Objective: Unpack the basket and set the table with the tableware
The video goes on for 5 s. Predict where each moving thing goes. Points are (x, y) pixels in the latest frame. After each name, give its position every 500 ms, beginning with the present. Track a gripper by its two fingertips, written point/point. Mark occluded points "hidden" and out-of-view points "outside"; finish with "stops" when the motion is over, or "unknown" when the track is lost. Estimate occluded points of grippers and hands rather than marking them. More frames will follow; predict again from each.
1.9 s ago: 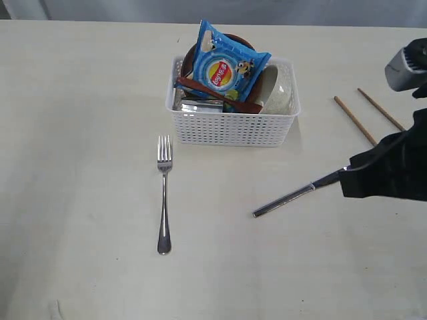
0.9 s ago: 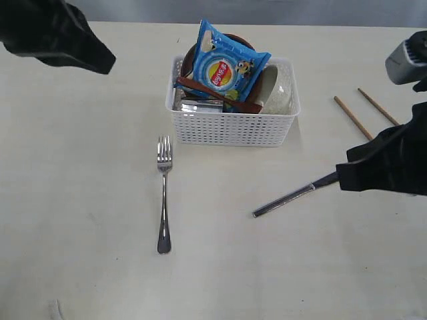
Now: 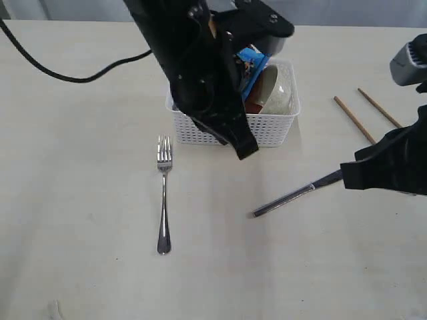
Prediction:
steel table knife: (306, 190) (306, 190) (306, 190) (306, 190) (306, 190) (306, 190) (309, 188) (314, 185) (319, 182) (323, 158) (245, 113)
robot's left gripper: (230, 142)/(230, 142) (261, 180)/(261, 181) (292, 193)/(292, 193) (306, 189)/(316, 210) (301, 189)/(319, 225) (288, 180)/(307, 212) (295, 190)/(314, 221) (302, 203)/(306, 208) (311, 190)/(315, 195) (314, 165)/(320, 171) (242, 112)/(248, 117)
robot's right gripper: (363, 161)/(363, 161) (398, 159)/(398, 159) outside outside outside outside stops

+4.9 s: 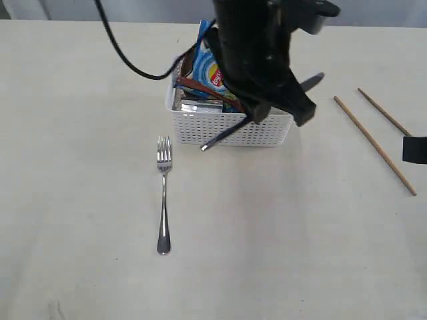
steel table knife: (264, 111) (171, 120) (112, 141) (116, 169) (131, 182) (140, 189) stops
robot's left gripper: (261, 118)/(267, 123) (157, 114)/(163, 117) (106, 140)/(114, 141) (113, 176)/(120, 176) (130, 188)/(137, 187) (136, 194)/(143, 194) (130, 194)/(150, 193) (121, 176)/(147, 176) (55, 86)/(55, 86) (64, 89)/(64, 89) (67, 102)/(67, 102)
robot's right gripper: outside outside outside outside outside outside outside outside (424, 138)/(424, 138) (370, 64)/(370, 64) (336, 16)/(336, 16)

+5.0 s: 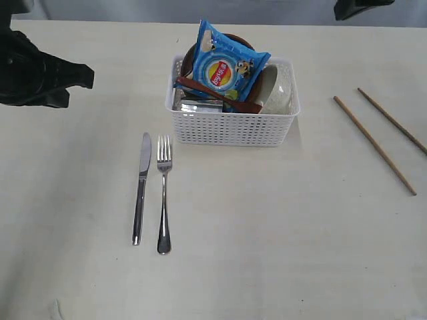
brown wooden spoon: (222, 97) (222, 97) (222, 97) (222, 97) (222, 97) (222, 97) (222, 97) (222, 97) (222, 97) (222, 95) (226, 80)
robot's right gripper: (336, 16)/(336, 16) outside (277, 19)/(292, 9) (272, 19)/(288, 11) (267, 30)/(286, 20) (266, 19)/(288, 11) (251, 33)/(278, 26) (205, 81)/(224, 66) (189, 96)/(204, 80) (190, 96)/(203, 79) (198, 90)/(203, 81)

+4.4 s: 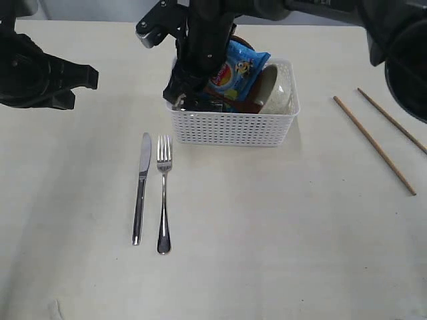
brown wooden spoon: (222, 97) (225, 83) (229, 69) (296, 37) (327, 85) (357, 132) (371, 154) stops
robot's right gripper: (189, 96)/(202, 80) (198, 92)/(203, 84) (188, 46)/(195, 37) outside (360, 77)/(371, 74) (346, 122)/(356, 119) (345, 130)/(355, 127) (338, 130)/(361, 124) (322, 69)/(344, 68) (260, 29)/(286, 20) (249, 22)/(269, 11)

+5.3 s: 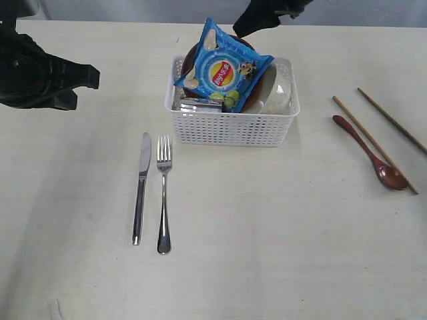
blue Lay's chip bag: (223, 70) (223, 70) (224, 66) (230, 49) (256, 13) (310, 7) (327, 30) (340, 50) (337, 54) (326, 69) (325, 69)
round brown plate: (222, 73) (222, 73) (223, 70) (229, 57) (257, 24) (311, 13) (321, 44) (328, 70) (324, 74) (318, 80) (319, 80)
robot's left gripper: (75, 104)/(75, 104) (75, 104)/(75, 104) (81, 115)/(81, 115) stops
robot's right gripper: (238, 30)/(253, 20) (215, 34)/(235, 18) (222, 51)/(230, 44) (224, 24)/(231, 17) outside outside (366, 9)/(374, 12) (353, 47)/(356, 49) (351, 50)/(354, 52) (342, 45)/(356, 54) (351, 14)/(365, 23)

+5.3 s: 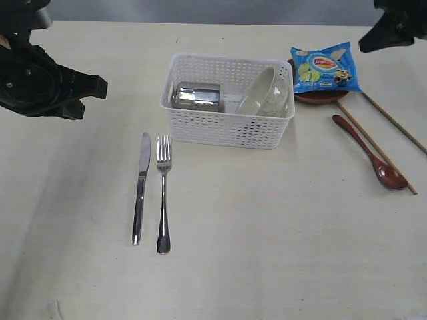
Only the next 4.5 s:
wooden chopstick: (375, 145) (375, 145) (375, 145) (374, 146) (380, 152) (391, 159) (396, 161) stops
robot's right gripper: (359, 45)/(360, 46) (380, 113)/(380, 113) (362, 120)/(379, 114) (363, 140)/(380, 135) (371, 145)/(373, 144) (393, 160)/(396, 158) (382, 158)/(410, 149) (393, 94)/(412, 91) (293, 51)/(311, 52) (260, 66)/(288, 62)

